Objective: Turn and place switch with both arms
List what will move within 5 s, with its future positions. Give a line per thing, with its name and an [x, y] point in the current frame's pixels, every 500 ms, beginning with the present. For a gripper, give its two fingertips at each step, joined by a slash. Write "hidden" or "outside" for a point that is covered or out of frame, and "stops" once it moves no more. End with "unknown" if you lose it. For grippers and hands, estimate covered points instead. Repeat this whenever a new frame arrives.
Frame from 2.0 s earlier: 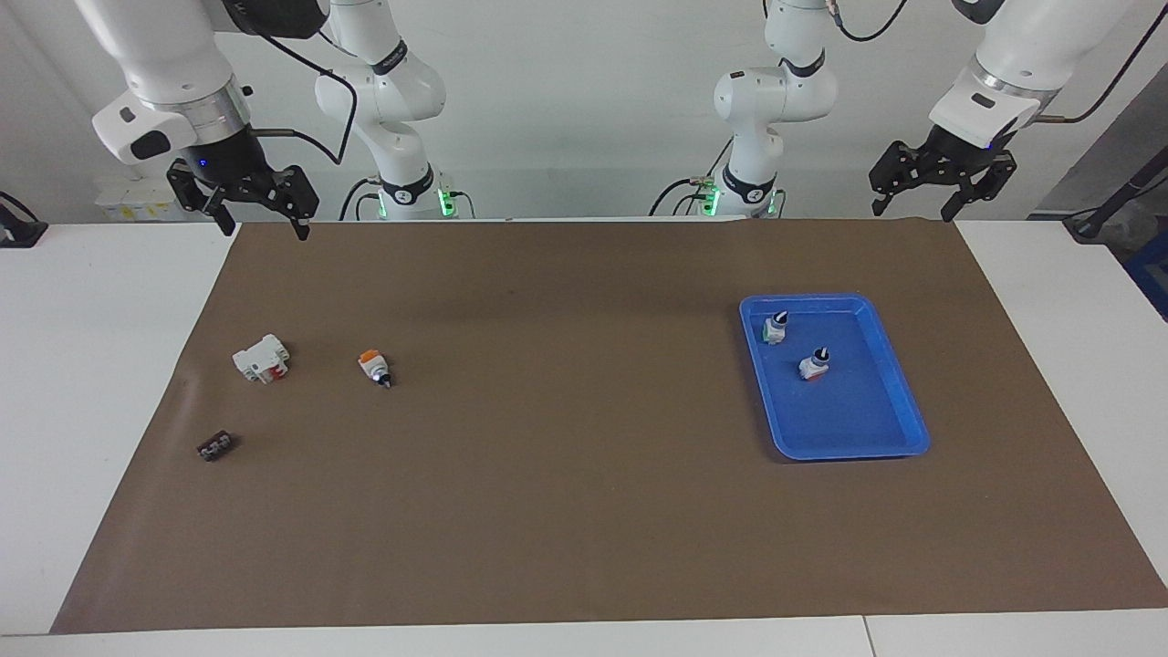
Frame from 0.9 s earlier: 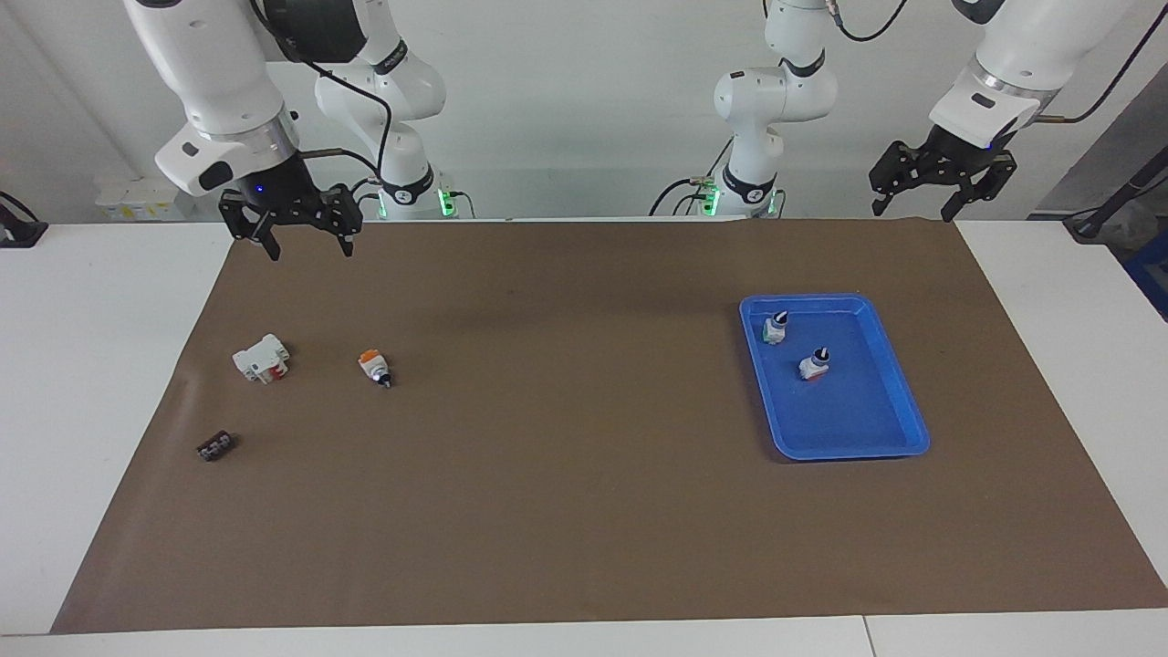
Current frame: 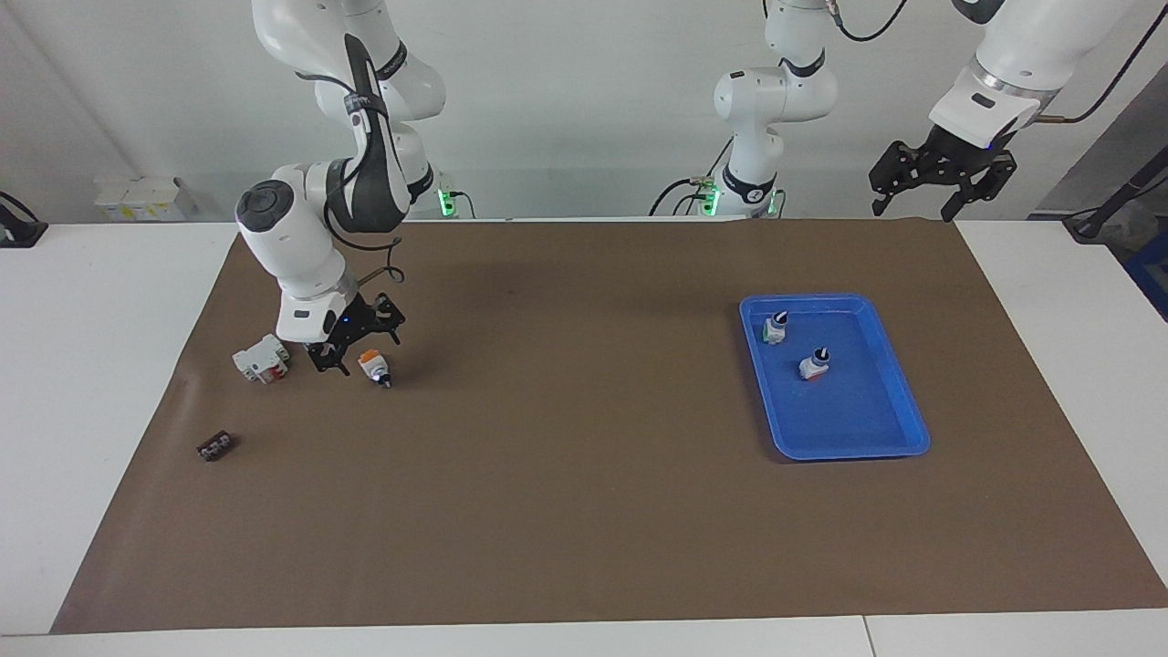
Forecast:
small white and orange rotary switch with black knob: [374, 367] [374, 367] [374, 367] [374, 367] [374, 367] [400, 356] [481, 313] [576, 254] [631, 231] [665, 224] [670, 222]
robot's left gripper: [881, 210]/[946, 215] [881, 210]/[946, 215] [881, 210]/[946, 215] [881, 210]/[946, 215] [881, 210]/[946, 215] [880, 210]/[945, 215] [867, 207]/[931, 212] [815, 203]/[867, 212] [749, 187]/[787, 187] [729, 195]/[738, 184] [732, 212]/[735, 199]
robot's right gripper: [348, 372]/[395, 343] [348, 375]/[391, 348] [352, 371]/[393, 345] [352, 375]/[390, 352] [363, 375]/[388, 358] [382, 374]/[396, 358] [470, 335]/[476, 314] [567, 271]/[570, 249] [627, 254]/[630, 232] [657, 245]/[661, 224] [662, 243]/[665, 222]

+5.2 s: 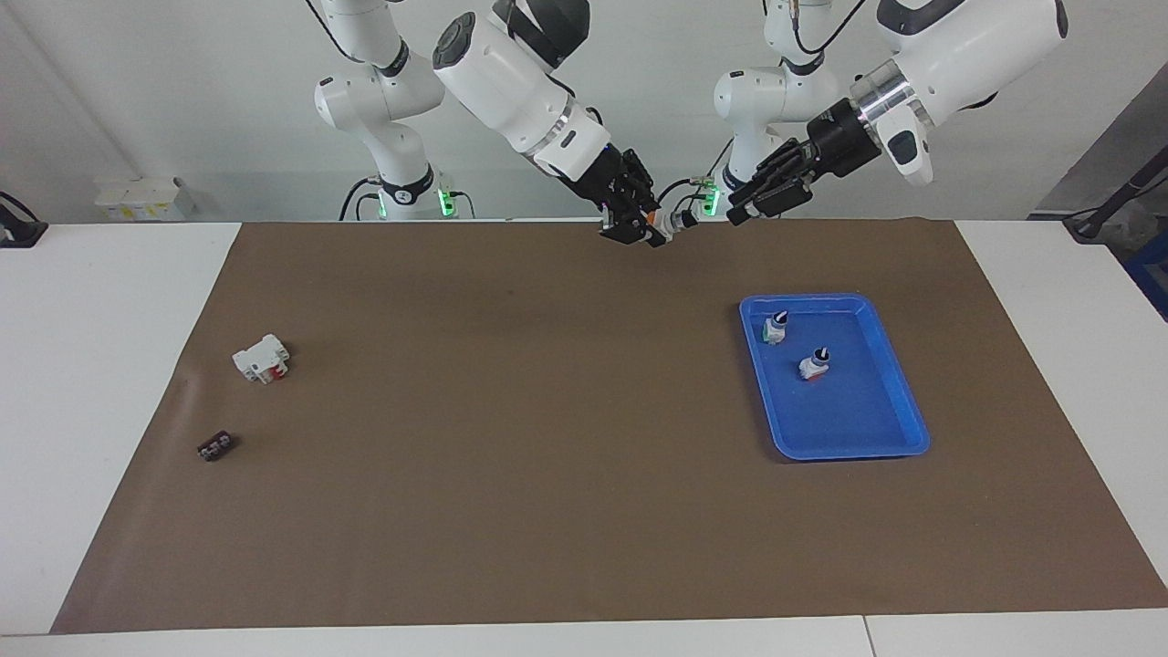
small white and orange rotary switch with black knob: [672, 221] [676, 218] [677, 219] [677, 219] [677, 219] [678, 219] [679, 219] [682, 218] [684, 216] [687, 220] [696, 229]
robot's left gripper: [733, 217]/[735, 202] [717, 223]/[716, 208] [697, 222]/[698, 210] [700, 218]/[700, 214] [699, 217]/[700, 214] [698, 215]/[701, 215] [699, 213]/[703, 215] [701, 210]/[705, 214] [703, 208]/[707, 213] [706, 208]/[710, 212] [718, 212]/[722, 217]
robot's right gripper: [662, 243]/[665, 222] [668, 241]/[671, 220] [670, 242]/[673, 221] [670, 243]/[673, 222] [670, 243]/[673, 222] [670, 242]/[673, 222] [671, 242]/[675, 221] [673, 240]/[676, 220] [675, 239]/[678, 218] [679, 238]/[681, 217] [632, 269]/[648, 220]

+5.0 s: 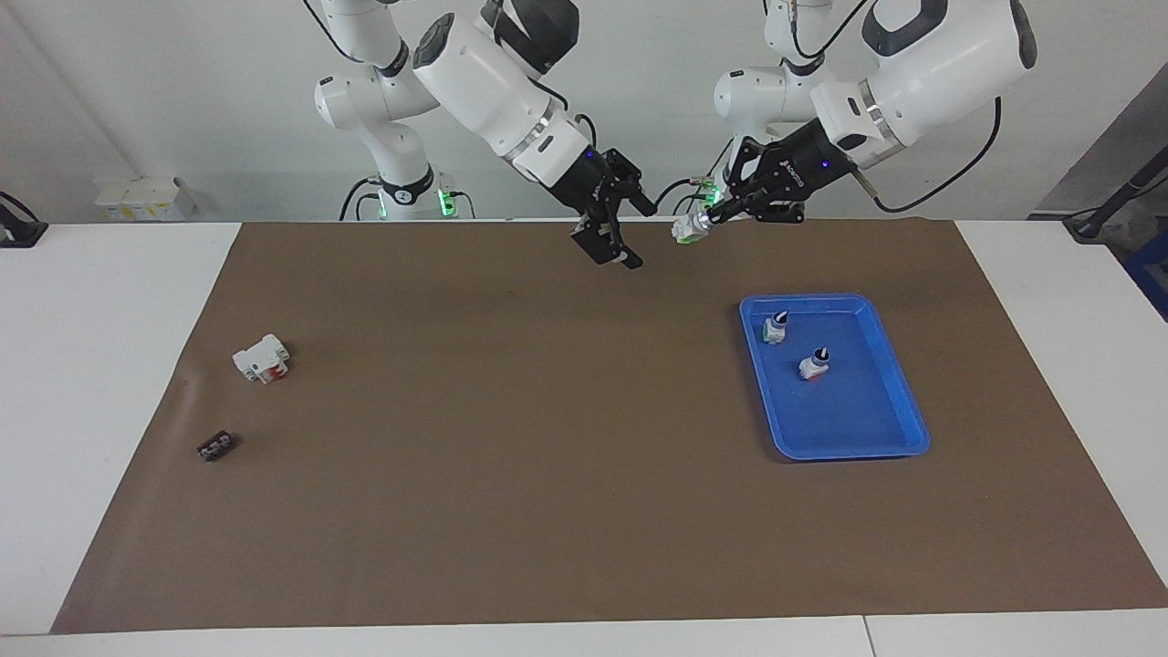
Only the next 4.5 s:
small white and orange rotary switch with black knob: [692, 226] [735, 259] [801, 295] [826, 299] [814, 314] [810, 342] stops
robot's left gripper: [717, 211]/[721, 216] [755, 243]/[760, 247] [815, 277]/[820, 279] [840, 283]/[845, 285] [826, 303]/[831, 305] [820, 333]/[825, 335] [809, 326]/[843, 338] [822, 273]/[877, 288] [864, 231]/[929, 244] [870, 222]/[936, 230]
robot's right gripper: [641, 264]/[654, 218] [528, 325]/[562, 274] [371, 373]/[431, 333] [240, 348]/[316, 342] [205, 233]/[278, 241] [227, 236]/[296, 243] [240, 223]/[309, 227] [247, 227]/[313, 230] stops

